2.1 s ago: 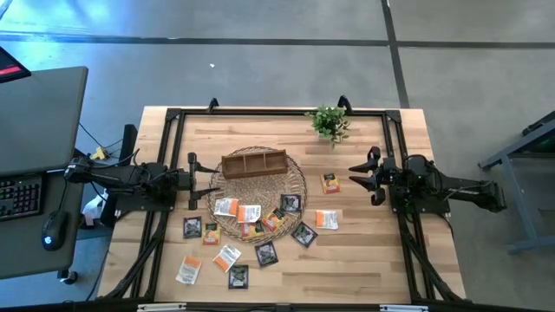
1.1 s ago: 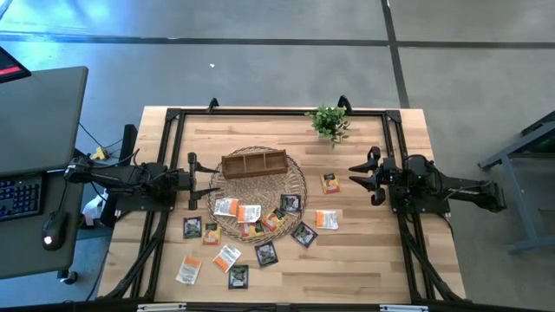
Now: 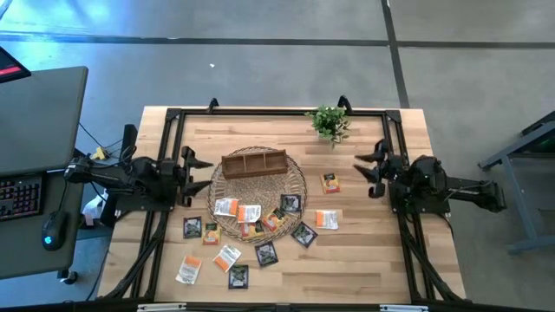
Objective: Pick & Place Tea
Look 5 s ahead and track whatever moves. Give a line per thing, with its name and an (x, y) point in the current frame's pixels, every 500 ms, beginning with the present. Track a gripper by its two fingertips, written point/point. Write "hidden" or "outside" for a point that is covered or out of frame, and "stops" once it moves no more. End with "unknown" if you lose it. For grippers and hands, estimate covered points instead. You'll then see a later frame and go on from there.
white and orange tea packet: (326, 219) (326, 219) (326, 219) (326, 219) (326, 219) (326, 219) (328, 220) (322, 216) (269, 180) (237, 166) (233, 168)
robot's left gripper: (213, 163)/(213, 179) (213, 160)/(214, 175) (208, 163)/(208, 180) (201, 154)/(202, 170) (202, 154)/(203, 170) (202, 153)/(203, 170) (202, 153)/(203, 170) (202, 153)/(203, 170) (198, 151)/(199, 167) stops
robot's right gripper: (353, 162)/(354, 155) (356, 159)/(357, 151) (325, 177)/(326, 170) (336, 208)/(339, 203) (330, 218)/(335, 215) (333, 215)/(339, 212) (335, 215)/(340, 212) (321, 206)/(321, 206) (266, 163)/(266, 162) (230, 153)/(230, 153) (231, 156)/(230, 154)

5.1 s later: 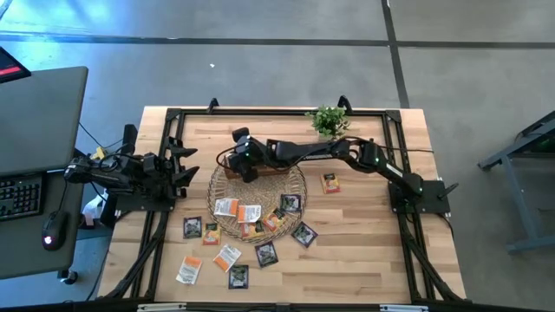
white and orange tea packet: (226, 207) (226, 207) (226, 207) (226, 207) (226, 207) (226, 207) (226, 207) (227, 207) (228, 203) (225, 196) hidden
robot's left gripper: (198, 151)/(199, 167) (202, 153)/(202, 169) (215, 155)/(220, 167) (210, 187)/(219, 194) (218, 204)/(227, 211) (218, 205)/(224, 209) (214, 198)/(221, 206) (214, 197)/(221, 206) (217, 202)/(218, 204) (219, 185)/(219, 185) (230, 149)/(230, 149)
robot's right gripper: (231, 156)/(231, 153) (245, 164)/(243, 159) (282, 152)/(282, 149) (276, 185)/(276, 183) (269, 197)/(269, 197) stops

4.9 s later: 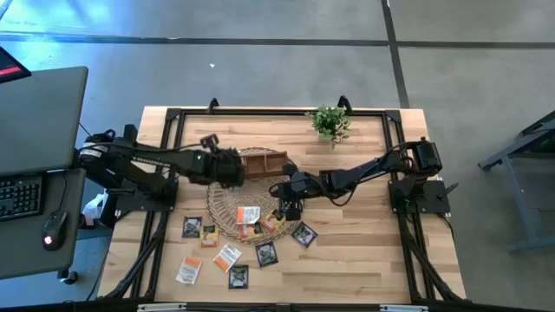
robot's left gripper: (228, 152)/(228, 152) (231, 150)/(231, 151) (234, 154)/(235, 161) (238, 151)/(241, 162) (226, 153)/(232, 165) (225, 173)/(231, 183) (228, 175)/(234, 185) (228, 175)/(234, 185) (228, 175)/(234, 186) (231, 176)/(236, 187) (248, 204)/(248, 216)
robot's right gripper: (271, 196)/(271, 195) (271, 196)/(271, 195) (272, 196)/(272, 196) (267, 211)/(266, 204) (267, 223)/(266, 216) (255, 231)/(253, 224) (255, 224)/(253, 217) (256, 222)/(254, 215) (255, 214)/(255, 213) (251, 217)/(251, 217) (249, 220)/(249, 220)

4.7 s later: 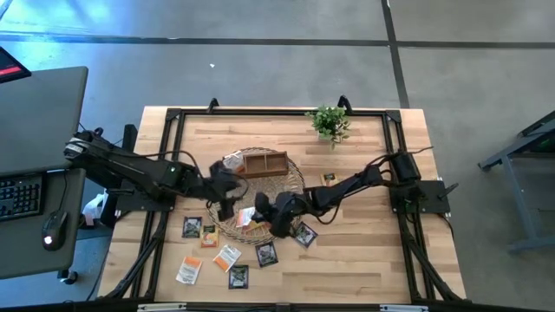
white and orange tea packet: (247, 217) (247, 219) (248, 220) (248, 222) (247, 221) (246, 220) (245, 219) (245, 218) (247, 184) (237, 162) (234, 162)
robot's left gripper: (243, 188)/(245, 200) (249, 202)/(248, 214) (247, 208)/(246, 221) (247, 208)/(244, 220) (246, 214)/(242, 226) (248, 218)/(243, 230) (245, 221)/(242, 228) (243, 222)/(242, 223) (244, 176)/(244, 176) (237, 157)/(237, 157) (234, 160)/(234, 160)
robot's right gripper: (251, 219)/(251, 219) (250, 224)/(250, 224) (247, 220)/(247, 220) (250, 226)/(250, 226) (248, 235)/(248, 235) (244, 226)/(244, 226) (246, 228)/(246, 228) (247, 225)/(247, 225) (255, 181)/(254, 179) (257, 164)/(257, 162) (253, 174)/(253, 172)

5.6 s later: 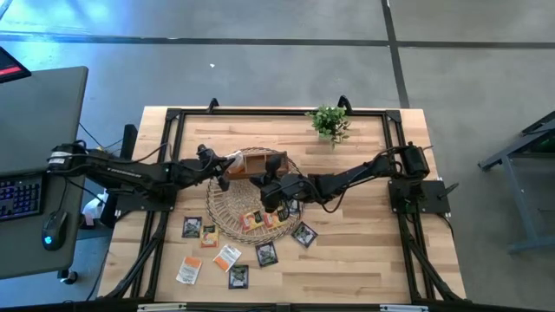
robot's left gripper: (235, 159)/(235, 159) (237, 157)/(238, 159) (234, 148)/(238, 152) (235, 167)/(237, 172) (235, 199)/(233, 204) (227, 224)/(226, 230) (229, 218)/(230, 223) (226, 229)/(225, 234) (231, 236)/(229, 241) (223, 237)/(222, 242) (225, 240)/(224, 246)

